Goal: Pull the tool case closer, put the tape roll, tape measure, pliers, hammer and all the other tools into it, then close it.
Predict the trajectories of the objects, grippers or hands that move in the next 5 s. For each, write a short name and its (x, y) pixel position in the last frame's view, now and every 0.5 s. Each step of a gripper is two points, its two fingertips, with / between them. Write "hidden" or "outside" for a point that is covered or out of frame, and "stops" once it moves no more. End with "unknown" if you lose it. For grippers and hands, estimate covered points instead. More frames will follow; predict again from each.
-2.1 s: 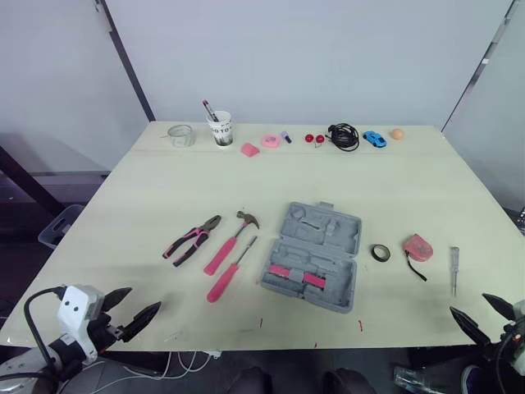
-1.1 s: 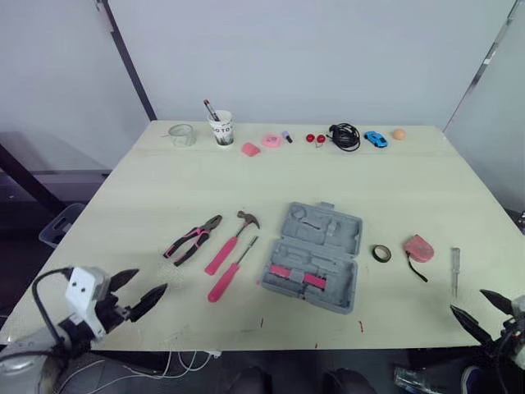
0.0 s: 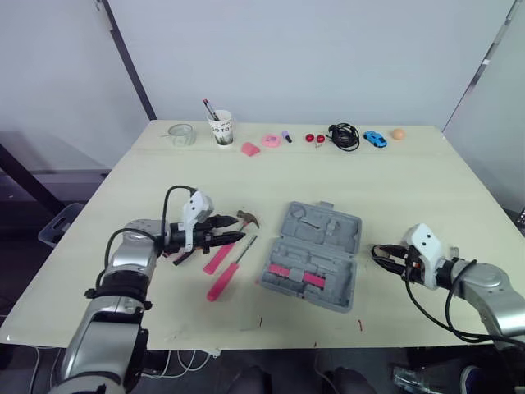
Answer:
gray tool case: (312, 257) (312, 257) (312, 257) (312, 257) (312, 257) (311, 259) (309, 265) (307, 274) (306, 284) (305, 291) (306, 291)
left gripper: (240, 220)/(246, 234) (260, 234)/(262, 237) (269, 236)/(270, 238) (274, 236)/(274, 238) (276, 236)/(277, 238) (277, 239)/(278, 241) (277, 247)/(278, 248) (273, 257)/(273, 259) (268, 270)/(268, 271) (264, 281)/(264, 282) (266, 280)/(266, 282)
right gripper: (372, 258)/(379, 247) (367, 257)/(368, 255) (361, 258)/(362, 257) (356, 260)/(357, 258) (351, 258)/(352, 257) (349, 259)/(350, 257) (347, 264)/(348, 263) (346, 272)/(346, 271) (343, 278)/(344, 276) (340, 282)/(341, 280) (342, 282)/(343, 281)

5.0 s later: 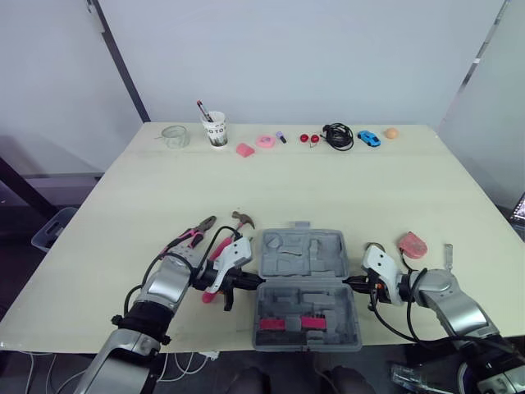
gray tool case: (306, 291) (306, 289) (306, 294) (307, 304) (306, 308) stops
left gripper: (266, 280)/(266, 282) (266, 279)/(266, 280) (265, 283)/(265, 284) (264, 294)/(263, 295) (263, 296)/(262, 298) (262, 299)/(261, 301) (262, 300)/(261, 302) (262, 300)/(261, 302) (262, 299)/(261, 302) (262, 299)/(261, 302) (257, 296)/(256, 298)
right gripper: (342, 282)/(343, 281) (342, 281)/(343, 280) (342, 285)/(343, 283) (343, 291)/(344, 290) (343, 295)/(344, 294) (343, 300)/(344, 298) (343, 299)/(343, 298) (342, 298)/(343, 296) (343, 298)/(344, 296) (347, 299)/(348, 297) (355, 296)/(356, 294)

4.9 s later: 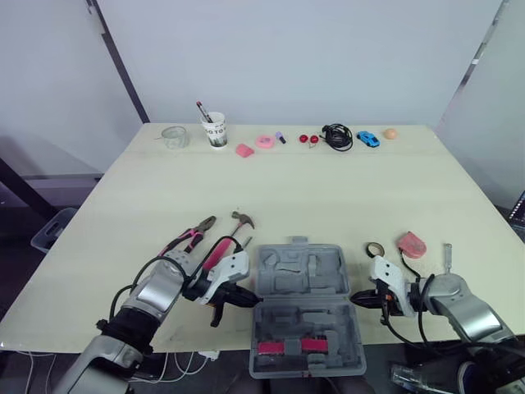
left gripper: (262, 299)/(262, 301) (235, 283)/(235, 285) (194, 272)/(195, 274) (138, 277)/(167, 293) (160, 264)/(183, 286) (213, 246)/(226, 280) (247, 236)/(254, 278) (252, 238)/(258, 282) (250, 242)/(257, 286) (228, 245)/(243, 282) (199, 252)/(221, 280)
right gripper: (349, 300)/(350, 298) (380, 282)/(381, 280) (418, 274)/(420, 272) (456, 309)/(489, 296) (448, 299)/(477, 280) (415, 290)/(430, 262) (391, 280)/(395, 250) (380, 267)/(380, 247) (372, 256)/(372, 242) (328, 250)/(328, 236) (281, 260)/(281, 245)

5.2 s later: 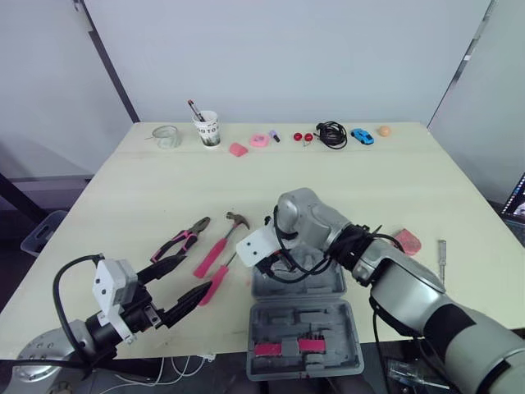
left gripper: (187, 255)/(212, 281) (185, 255)/(211, 281) (186, 256)/(211, 284) (189, 256)/(213, 284) (194, 255)/(217, 283) (191, 254)/(213, 282) (181, 256)/(205, 279) (171, 257)/(197, 277) (165, 259)/(192, 277) (163, 261)/(189, 280) (162, 263)/(187, 283)
right gripper: (264, 265)/(265, 250) (263, 266)/(265, 251) (262, 267)/(264, 249) (258, 262)/(259, 241) (255, 258)/(256, 241) (271, 261)/(275, 248) (311, 253)/(320, 241) (352, 245)/(365, 233) (384, 246)/(403, 236) (406, 262)/(431, 252) (428, 278)/(459, 268)

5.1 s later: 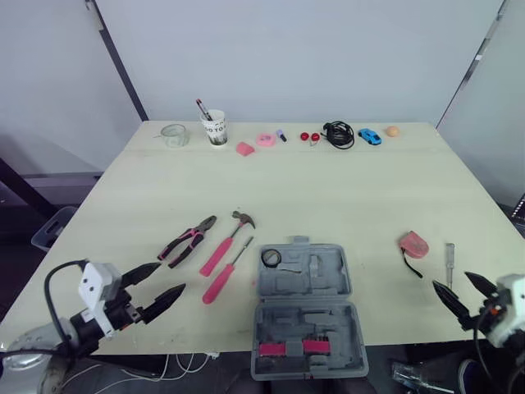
pink tape measure: (412, 245) (412, 245) (412, 245) (409, 243) (409, 243) (409, 243) (406, 247) (403, 251) (402, 251) (399, 267) (392, 299)
left gripper: (162, 263)/(186, 284) (214, 245)/(229, 277) (251, 231)/(259, 271) (253, 227)/(260, 268) (253, 228)/(261, 269) (253, 230)/(262, 271) (253, 232)/(262, 273) (255, 234)/(263, 274) (257, 236)/(264, 276) (262, 239)/(265, 282) (272, 256)/(266, 308)
right gripper: (432, 281)/(464, 272) (402, 266)/(432, 258) (382, 260)/(405, 254) (381, 252)/(399, 248) (389, 253)/(399, 250) (394, 254)/(399, 252) (398, 259)/(401, 258) (399, 262)/(402, 261) (398, 263)/(401, 262) (393, 281)/(396, 279) (386, 318)/(390, 317)

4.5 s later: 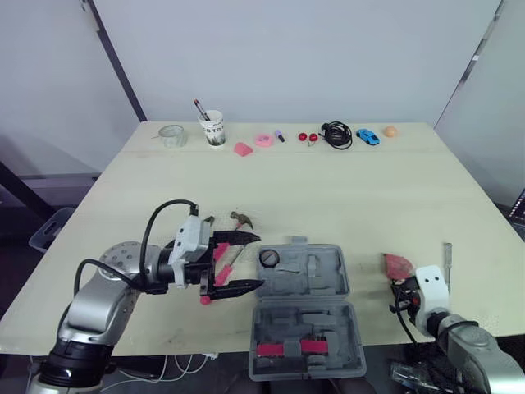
pink tape measure: (399, 267) (392, 299) (393, 300) (394, 301) (395, 302) (395, 302) (395, 302) (391, 301) (388, 301) (388, 298) (395, 282)
left gripper: (262, 239)/(265, 282) (272, 256)/(266, 308) (272, 256)/(265, 308) (272, 256)/(265, 307) (272, 255)/(265, 307) (271, 254)/(265, 306) (271, 252)/(266, 304) (271, 252)/(267, 303) (271, 252)/(267, 303) (268, 250)/(265, 300) (267, 249)/(264, 298)
right gripper: (393, 281)/(396, 279) (386, 318)/(390, 317) (391, 319)/(391, 305) (396, 320)/(393, 293) (400, 321)/(395, 281) (397, 317)/(386, 278) (400, 322)/(391, 284) (397, 320)/(388, 284) (394, 317)/(387, 284) (392, 314)/(390, 283) (395, 298)/(398, 270)

